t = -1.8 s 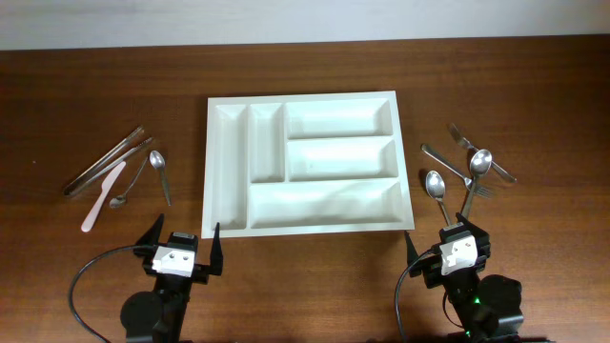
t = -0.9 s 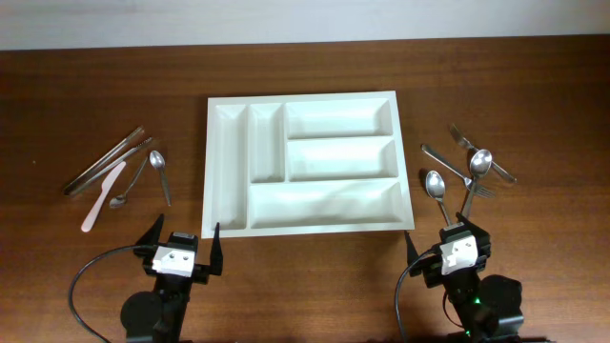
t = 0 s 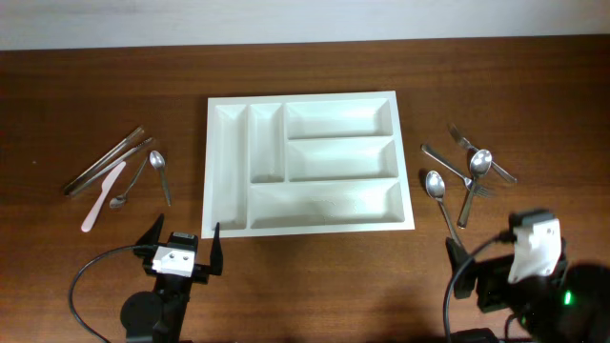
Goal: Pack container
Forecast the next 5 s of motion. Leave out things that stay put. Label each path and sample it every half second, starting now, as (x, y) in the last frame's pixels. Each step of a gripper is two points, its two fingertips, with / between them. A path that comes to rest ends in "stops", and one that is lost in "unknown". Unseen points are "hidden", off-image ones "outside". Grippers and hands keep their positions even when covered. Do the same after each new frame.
robot's right gripper: (448, 238)/(509, 224) (412, 195)/(463, 187) (430, 171)/(477, 177) (459, 168)/(496, 180) (440, 205)/(472, 218) (424, 201)/(459, 206) (431, 205)/(464, 205) (434, 211)/(459, 212) (443, 209)/(453, 209) (445, 205)/(445, 205) (445, 206)/(445, 206)

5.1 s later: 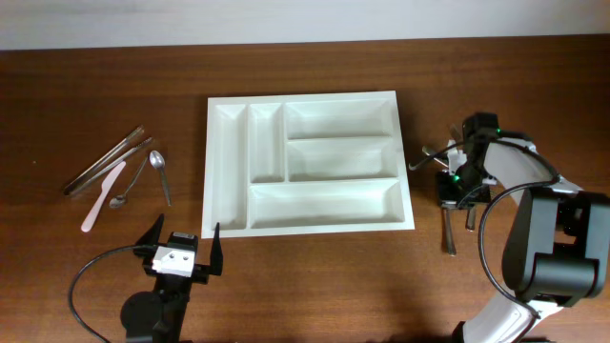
large steel spoon: (446, 211) (446, 168) (405, 138) (362, 134) (352, 154) (348, 167) stops
robot's right gripper: (445, 206)/(445, 206) (452, 171)/(452, 171) (397, 119)/(397, 119) (349, 133)/(349, 133) (345, 158)/(345, 153) (336, 164)/(356, 130) (378, 140)/(411, 122) (454, 131)/(489, 131) (454, 169)/(483, 175) (463, 163)/(491, 172) (462, 164)/(489, 173)

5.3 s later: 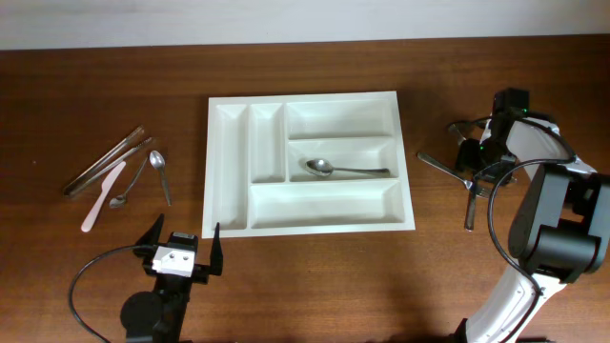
large steel spoon: (475, 189) (474, 187) (473, 185) (473, 184) (475, 176) (479, 163) (459, 128) (413, 105) (386, 96) (380, 95) (369, 123)
robot's right gripper: (459, 170)/(486, 179) (466, 172)/(479, 177) (471, 176)/(476, 178) (474, 178)/(474, 178) (476, 184)/(476, 184) (485, 166)/(485, 166) (467, 113)/(467, 113) (393, 100)/(393, 100) (370, 90)/(370, 90) (366, 93)/(366, 93) (357, 118)/(357, 117)

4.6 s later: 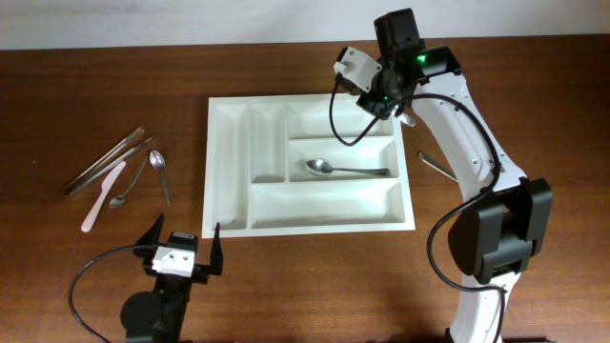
large steel spoon: (379, 95) (367, 131) (355, 145) (346, 157) stops
steel fork: hidden hidden hidden (483, 153) (483, 153) (483, 153) (483, 153) (483, 153) (481, 153) (476, 152) (471, 115)
robot's right gripper: (366, 95)/(366, 95) (353, 129)/(354, 129) (329, 147)/(329, 146) (327, 156)/(336, 132) (385, 137)/(409, 129) (445, 135)/(470, 137) (460, 129)/(485, 128) (475, 146)/(483, 146) (472, 146)/(481, 147) (474, 152)/(474, 152) (472, 134)/(472, 134)

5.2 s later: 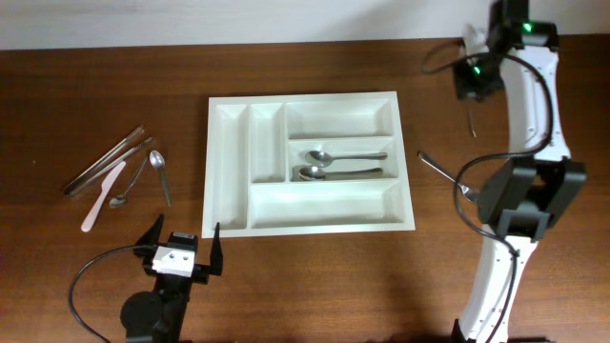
steel fork: (469, 91) (360, 73) (350, 105) (342, 130) stops
robot's right gripper: (462, 91)/(463, 91) (355, 70)/(355, 70) (345, 114)/(345, 114) (339, 128)/(347, 90) (350, 136)/(381, 107) (404, 118)/(447, 110) (433, 114)/(480, 111) (444, 119)/(493, 119) (453, 166)/(495, 169) (455, 158)/(489, 144) (444, 180)/(472, 164)

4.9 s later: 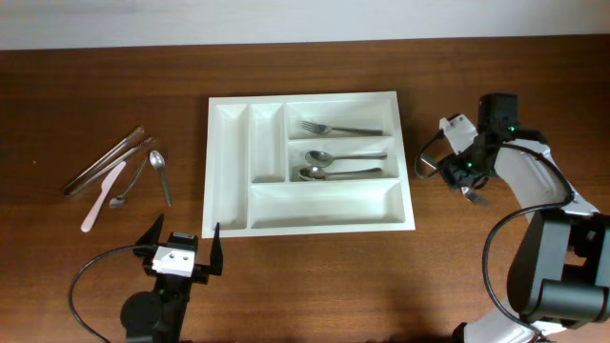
steel fork: (454, 178) (453, 179) (452, 180) (452, 181) (452, 180) (459, 161) (458, 113) (378, 94) (357, 99) (350, 110) (343, 122)
robot's right gripper: (444, 177)/(474, 161) (449, 185)/(476, 174) (442, 189)/(466, 179) (445, 186)/(454, 182) (449, 183)/(450, 183) (460, 156)/(460, 156) (466, 105)/(466, 105) (373, 86)/(373, 85) (353, 108)/(353, 108) (350, 107)/(350, 105) (342, 117)/(360, 80)

